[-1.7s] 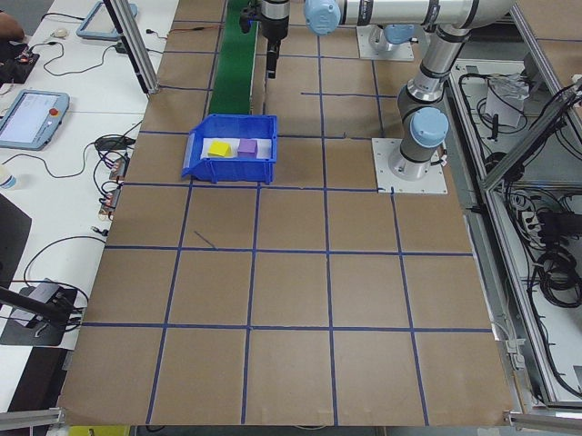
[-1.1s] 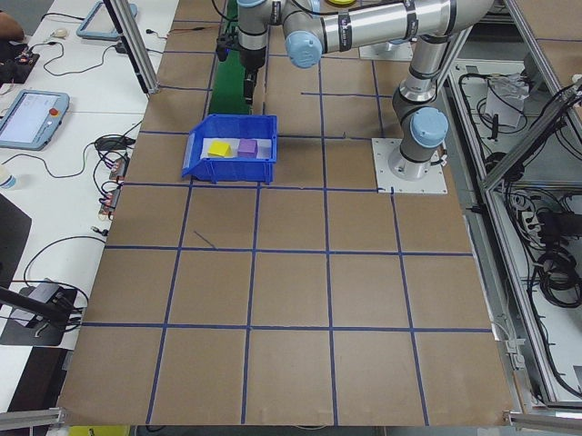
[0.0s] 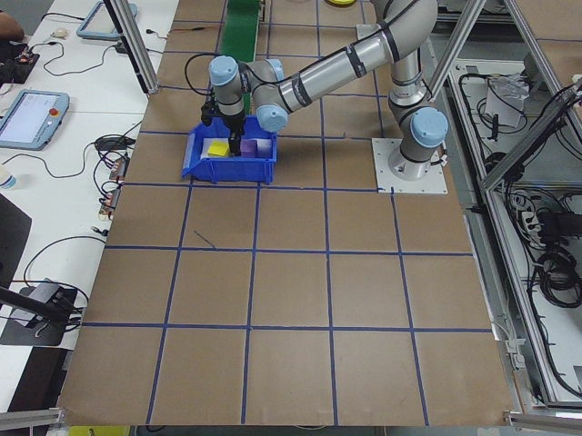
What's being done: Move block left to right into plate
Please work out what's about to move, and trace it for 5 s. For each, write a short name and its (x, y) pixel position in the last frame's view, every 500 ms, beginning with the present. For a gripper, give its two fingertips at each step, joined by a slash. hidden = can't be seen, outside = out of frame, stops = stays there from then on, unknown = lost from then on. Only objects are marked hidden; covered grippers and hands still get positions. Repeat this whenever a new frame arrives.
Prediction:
purple block: (247, 148) (247, 148) (243, 145) (236, 119) (231, 100) (227, 93) (224, 88) hidden hidden hidden (228, 72)
robot's left gripper: (237, 154)/(241, 135) (250, 157)/(251, 143) (252, 154)/(253, 147) (244, 126)/(244, 118) (236, 95)/(237, 88) (231, 86)/(232, 78) (231, 98)/(233, 79) (229, 91)/(232, 73) (217, 120)/(222, 101) (214, 147)/(221, 128) (218, 154)/(225, 134)

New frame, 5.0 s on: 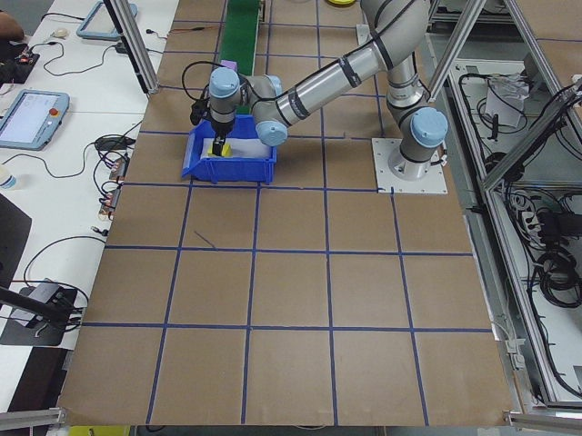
purple block: (228, 72) (229, 66) (230, 61) (231, 55) (231, 50) (232, 45) (233, 41) (233, 37) (234, 33) (235, 28) (236, 24)
yellow block: (219, 150) (220, 150) (221, 150) (225, 123) (231, 85) (234, 67) (232, 74) (231, 81) (230, 82) (231, 77) (232, 71)
robot's left gripper: (218, 154)/(225, 134) (218, 157)/(225, 137) (217, 158)/(223, 144) (214, 142)/(219, 133) (222, 84)/(226, 75) (230, 68)/(234, 58) (225, 85)/(232, 67) (229, 79)/(235, 61) (263, 74)/(265, 54) (274, 77)/(274, 57) (273, 81)/(271, 64)
robot's right gripper: outside outside outside outside outside outside (248, 2)/outside (239, 5)/(242, 1) (236, 6)/(240, 3) stops

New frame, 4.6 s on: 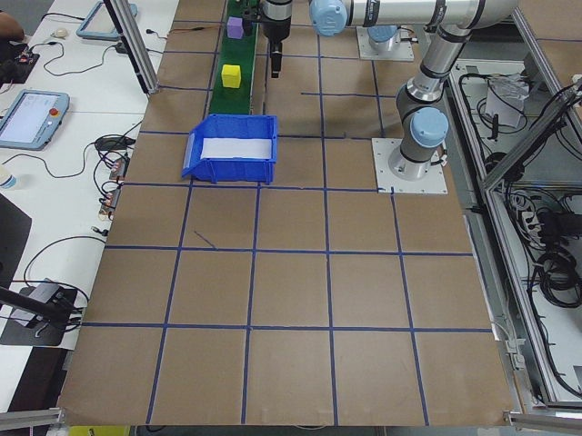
purple block: (236, 27) (236, 23) (236, 19) (237, 14) hidden hidden hidden hidden hidden hidden hidden
yellow block: (231, 76) (232, 70) (233, 64) (233, 59) (234, 54) (235, 49) (236, 44) (236, 39) (237, 35) (238, 31) (238, 25)
robot's right gripper: (237, 9)/(240, 5) (236, 8)/(239, 5) (233, 11)/(237, 8) (235, 16)/(238, 14) (239, 12)/(239, 10) outside outside outside outside outside outside

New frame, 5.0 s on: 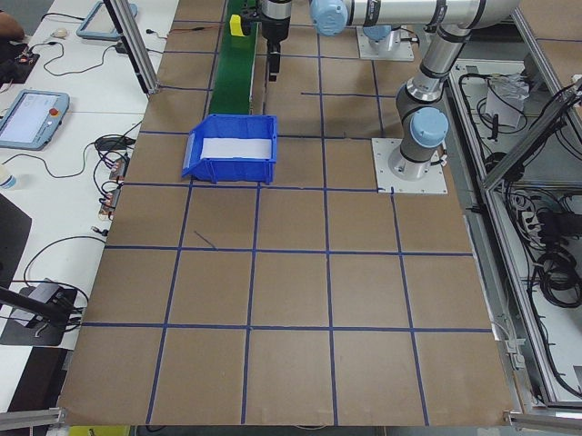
yellow block: (238, 25) (239, 21) (239, 16) (240, 12) (241, 9) (241, 7) hidden hidden hidden hidden hidden
robot's right gripper: outside (242, 0)/outside (237, 10)/(241, 4) (236, 15)/(240, 11) (241, 15)/(243, 13) outside outside outside outside outside outside

